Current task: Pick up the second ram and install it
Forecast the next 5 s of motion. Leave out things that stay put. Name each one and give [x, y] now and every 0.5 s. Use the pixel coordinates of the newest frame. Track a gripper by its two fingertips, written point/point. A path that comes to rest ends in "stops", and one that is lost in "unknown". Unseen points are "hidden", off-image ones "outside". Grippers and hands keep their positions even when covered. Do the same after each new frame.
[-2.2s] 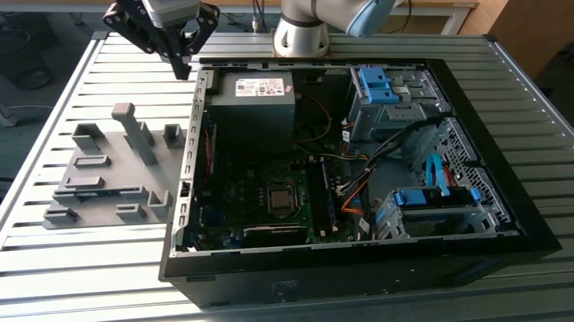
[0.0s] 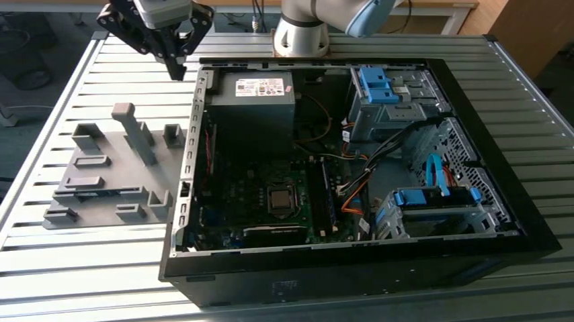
gripper: [181, 79]/[181, 79] [180, 79]/[180, 79] [179, 79]/[179, 79] [178, 79]/[177, 79] [176, 79]/[175, 79] [174, 79]/[173, 79] [172, 79]/[172, 79] [169, 79]/[168, 79] stops

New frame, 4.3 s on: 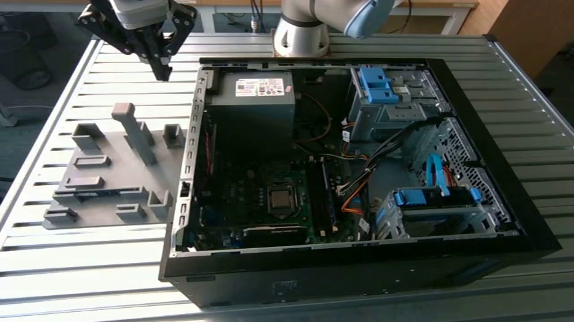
gripper: [167, 79]/[167, 79] [166, 79]/[166, 79] [165, 79]/[165, 79] [163, 79]/[162, 79] [161, 79]/[161, 79] [160, 79]/[160, 79] [159, 79]/[158, 79] stops

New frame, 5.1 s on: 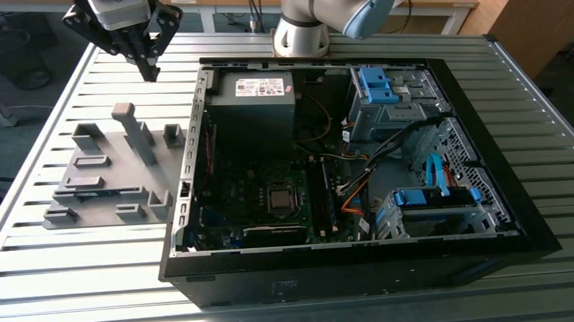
gripper: [155, 79]/[155, 79] [154, 79]/[154, 79] [152, 79]/[152, 79] [152, 79]/[151, 79] [151, 79]/[150, 79] [142, 80]/[142, 80] [137, 80]/[136, 80] [134, 81]/[133, 81] stops

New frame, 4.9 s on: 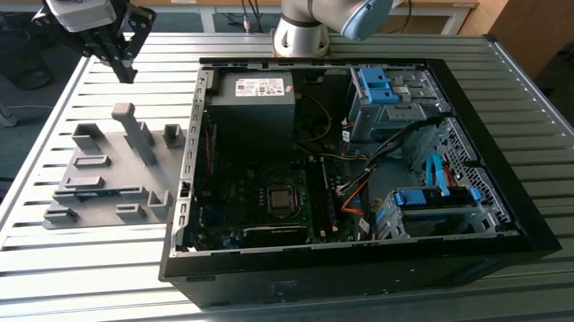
gripper: [132, 81]/[131, 81] [124, 86]/[124, 86] [109, 88]/[108, 88] [100, 91]/[99, 91] [94, 94]/[93, 94] [79, 96]/[78, 96] [70, 102]/[70, 102] [58, 108]/[58, 108] [46, 110]/[45, 110] [45, 110]/[45, 110] [40, 110]/[39, 110]

